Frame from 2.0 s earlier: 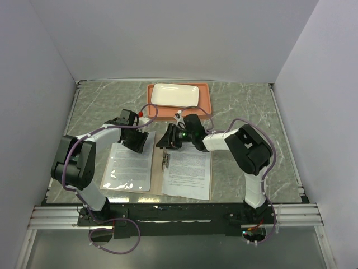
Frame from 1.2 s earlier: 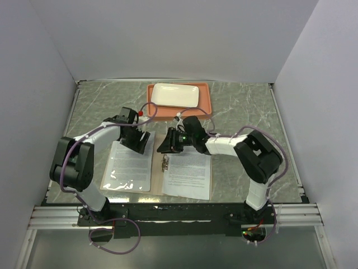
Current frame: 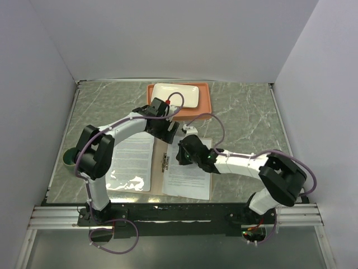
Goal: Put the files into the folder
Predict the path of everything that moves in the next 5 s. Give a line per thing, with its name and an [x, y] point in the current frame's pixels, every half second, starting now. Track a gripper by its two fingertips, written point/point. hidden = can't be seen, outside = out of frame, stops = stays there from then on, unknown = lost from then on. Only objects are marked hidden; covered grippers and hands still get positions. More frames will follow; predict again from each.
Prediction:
robot's right gripper: [177, 157]/[177, 157] [172, 151]/[172, 151] [168, 155]/[168, 155] [160, 154]/[160, 154] [158, 157]/[158, 157] [157, 159]/[157, 159] [157, 161]/[157, 161] [157, 162]/[157, 162] stops

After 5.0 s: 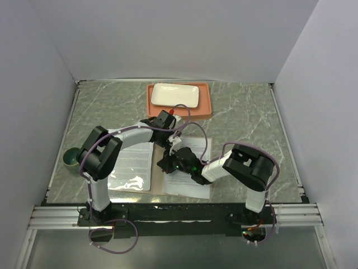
robot's left gripper: [159, 142]/[171, 149] [159, 142]/[171, 149] [159, 142]/[171, 149] [158, 142]/[171, 149] [158, 142]/[170, 149] [158, 142]/[170, 149] [157, 142]/[170, 149] [157, 142]/[170, 149] [155, 142]/[168, 149] [155, 125]/[169, 133] [124, 120]/[141, 126]
robot's right gripper: [158, 164]/[158, 164] [159, 164]/[159, 164] [160, 165]/[160, 165] [160, 164]/[160, 164] [160, 165]/[160, 165] [161, 167]/[161, 167] [161, 168]/[161, 168] [159, 169]/[159, 169] [160, 164]/[161, 163] [154, 152]/[168, 143] [166, 161]/[181, 154]

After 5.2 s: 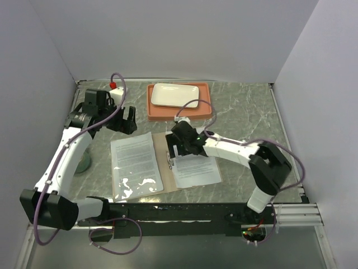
tan folder holding printed pages: [163, 161] [163, 161] [163, 161] [163, 161] [163, 161] [162, 161] [163, 160] [165, 159] [168, 158] stops
robot's left gripper: [120, 122]/[137, 128] [110, 122]/[129, 128] [106, 135]/[125, 139] [105, 141]/[123, 144] [106, 141]/[123, 144] [106, 141]/[123, 144] [107, 139]/[124, 143] [108, 140]/[125, 144] [105, 143]/[122, 146] [110, 147]/[125, 149] [109, 147]/[124, 149]
robot's right gripper: [172, 153]/[188, 149] [166, 150]/[183, 146] [167, 158]/[179, 154] [166, 161]/[177, 158] [167, 160]/[173, 158] [166, 159]/[171, 158] [168, 158]/[173, 158] [171, 157]/[174, 158] [175, 157]/[179, 158] stops

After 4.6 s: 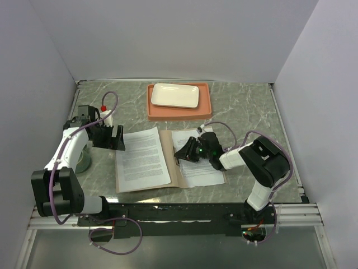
tan folder holding printed pages: [169, 158] [170, 158] [172, 157] [173, 156] [170, 157] [166, 157] [166, 160] [169, 161] [174, 161] [176, 163] [179, 166]
robot's left gripper: [109, 147]/[125, 149] [110, 147]/[125, 149] [121, 147]/[135, 148] [127, 133]/[141, 135] [129, 135]/[143, 137] [140, 135]/[153, 137] [149, 128]/[162, 131] [156, 123]/[169, 127] [175, 134]/[185, 139] [185, 135]/[192, 140] [200, 154]/[206, 159]
robot's right gripper: [177, 156]/[180, 158] [178, 156]/[180, 158] [178, 156]/[181, 158] [179, 156]/[182, 158] [175, 157]/[178, 159] [164, 159]/[168, 160] [159, 160]/[168, 161] [182, 157]/[193, 160] [198, 170]/[209, 175] [208, 175]/[218, 182] [204, 171]/[213, 178]

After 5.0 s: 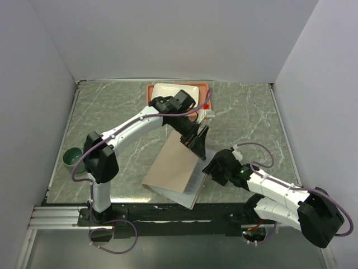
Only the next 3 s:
robot's left gripper: [199, 154]/[206, 159] [176, 124]/[182, 130] [151, 144]/[161, 150] [154, 158]/[163, 165] [153, 161]/[162, 167] [153, 160]/[162, 166] [146, 131]/[158, 139]
robot's right gripper: [204, 171]/[213, 178] [206, 172]/[215, 179] [212, 175]/[221, 182] [199, 168]/[208, 174] [194, 154]/[203, 159] [193, 152]/[203, 156] [193, 138]/[210, 139]

